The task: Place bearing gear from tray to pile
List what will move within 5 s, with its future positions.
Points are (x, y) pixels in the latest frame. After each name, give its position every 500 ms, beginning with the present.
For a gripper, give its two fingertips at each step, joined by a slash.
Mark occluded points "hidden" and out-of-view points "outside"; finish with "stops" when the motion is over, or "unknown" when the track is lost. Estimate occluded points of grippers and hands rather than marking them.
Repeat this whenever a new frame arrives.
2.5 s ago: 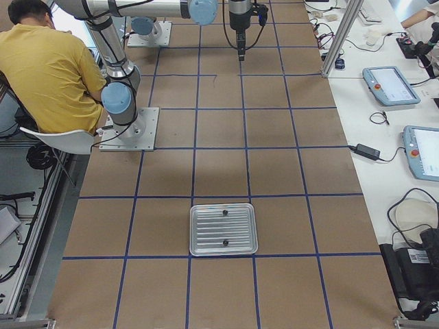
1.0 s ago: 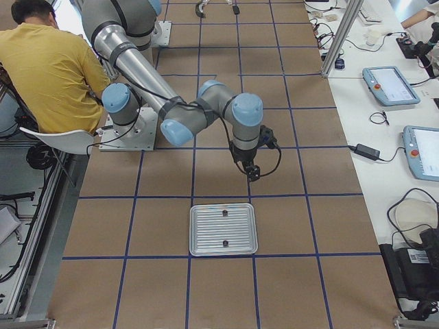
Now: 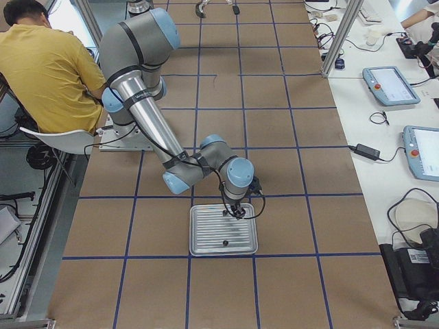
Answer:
small black bearing gear: (225, 212) (225, 212) (225, 212) (225, 212) (225, 212) (225, 212) (225, 212) (225, 212) (228, 188) (232, 150) (237, 111)
robot's right gripper: (225, 199)/(235, 216) (223, 202)/(232, 218) (220, 206)/(228, 220) (220, 206)/(227, 220) (220, 208)/(226, 219) (221, 209)/(226, 219) (222, 210)/(226, 217) (223, 211)/(226, 216) (224, 207)/(227, 211) (237, 154)/(239, 158) (236, 104)/(237, 108)

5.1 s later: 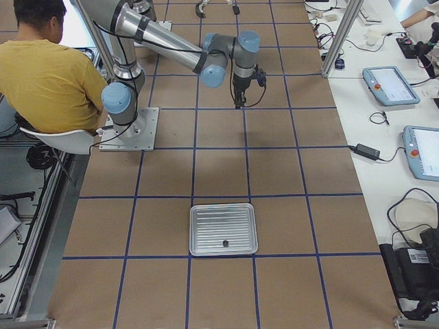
small black bearing gear: (237, 107) (233, 94) (228, 80) (224, 71) hidden hidden hidden (228, 69) stops
robot's left gripper: outside outside outside outside outside/(234, 8) (238, 30)/(237, 39) (235, 51)/(230, 61) (233, 59)/(228, 68) (233, 62)/(228, 71) (231, 66)/(229, 70) (231, 65)/(230, 67)
robot's right gripper: (235, 99)/(236, 103) (220, 65)/(220, 68) (221, 63)/(221, 66) (227, 63)/(227, 70) (250, 79)/(252, 93) (252, 122)/(258, 138) (233, 170)/(243, 189) (219, 206)/(231, 224) (219, 220)/(233, 238) (217, 224)/(230, 242) (216, 225)/(230, 243)

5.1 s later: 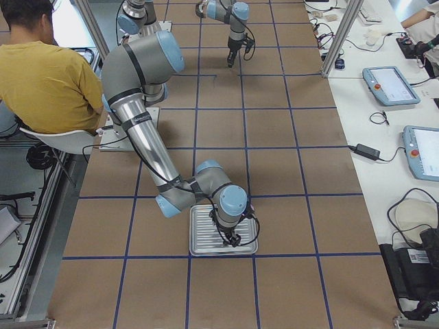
small black bearing gear: (230, 66) (244, 37) hidden hidden hidden (222, 4) stops
small black bearing gear: (225, 243) (225, 243) (225, 243) (225, 243) (225, 243) (225, 243) (225, 242) (225, 242) (225, 241) (234, 194) (246, 135)
robot's left gripper: (231, 64)/(230, 67) (243, 39)/(243, 41) (241, 7)/(241, 9) outside (222, 2)/(222, 4) (221, 4)/(222, 5) (222, 5)/(222, 7) (221, 6)/(221, 8) (221, 4)/(222, 8) (222, 3)/(222, 8) (225, 2)/(225, 8)
robot's right gripper: (216, 225)/(230, 243) (217, 225)/(230, 243) (216, 226)/(230, 244) (217, 226)/(230, 243) (217, 227)/(230, 244) (218, 229)/(230, 245) (220, 232)/(228, 243) (220, 235)/(225, 242) (220, 235)/(224, 240) (228, 207)/(232, 212) (245, 134)/(248, 138)

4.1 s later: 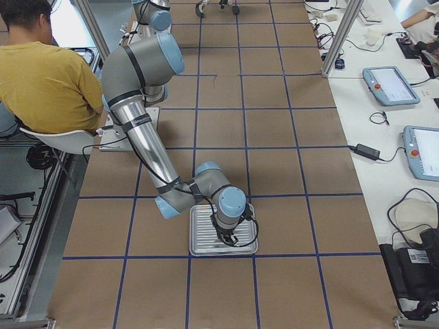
small black bearing gear: (225, 241) (236, 182) (247, 125) (243, 93) (239, 67) (235, 70) stops
robot's left gripper: (221, 3)/(222, 8) (222, 3)/(222, 8) (227, 1)/(227, 7) outside/(236, 3) outside/(239, 5) (248, 4)/(246, 12) (251, 18)/(248, 25) (245, 41)/(241, 49) (241, 56)/(236, 66) (238, 61)/(234, 70) (237, 64)/(233, 72)
robot's right gripper: (220, 234)/(223, 239) (232, 195)/(236, 200) (246, 120)/(248, 124) (244, 75)/(244, 78) (237, 64)/(237, 67) (243, 62)/(244, 69) (257, 62)/(262, 75) (243, 44)/(245, 57) (243, 30)/(247, 43) (245, 33)/(250, 47) (245, 45)/(248, 59)

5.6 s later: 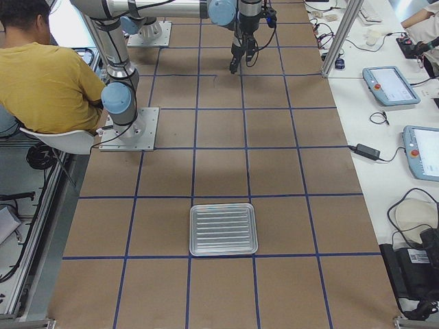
robot's left gripper: (235, 69)/(232, 73) (236, 68)/(234, 71) (247, 43)/(246, 46) (246, 9)/(247, 12) outside outside (222, 3)/(222, 5) (221, 5)/(221, 7) (221, 2)/(222, 7) outside/(231, 1) outside

